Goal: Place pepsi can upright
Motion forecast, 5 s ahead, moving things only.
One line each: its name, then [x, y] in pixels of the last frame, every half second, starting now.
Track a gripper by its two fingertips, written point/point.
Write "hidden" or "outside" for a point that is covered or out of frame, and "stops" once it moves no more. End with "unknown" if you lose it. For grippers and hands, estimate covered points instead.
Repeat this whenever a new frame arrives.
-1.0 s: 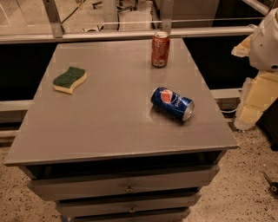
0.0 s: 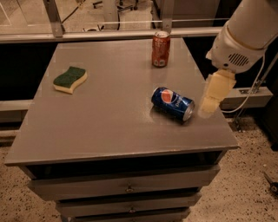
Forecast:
blue Pepsi can: [172, 104] [172, 104] [172, 104] [172, 104] [172, 104] [177, 94] [182, 80] [179, 77] [176, 73] [173, 79] [169, 86]
robot gripper with yellow fingers: [204, 115]/[208, 56] [178, 118]/[187, 62] [152, 121]/[166, 69] [149, 119]/[163, 79] [152, 110]/[162, 91] [155, 99]/[166, 81] [159, 82]/[169, 67] [158, 77]/[167, 61] [157, 71]/[165, 55] [157, 76]/[165, 59] [156, 82]/[164, 65]

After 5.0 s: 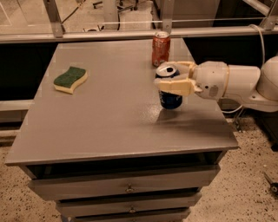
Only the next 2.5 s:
blue Pepsi can: [169, 86] [168, 91] [168, 95] stops
robot gripper with yellow fingers: [156, 82]/[164, 65] [157, 87]/[165, 70] [159, 92]/[165, 74] [160, 104]/[167, 75] [170, 111]/[177, 71] [178, 113]/[185, 69]

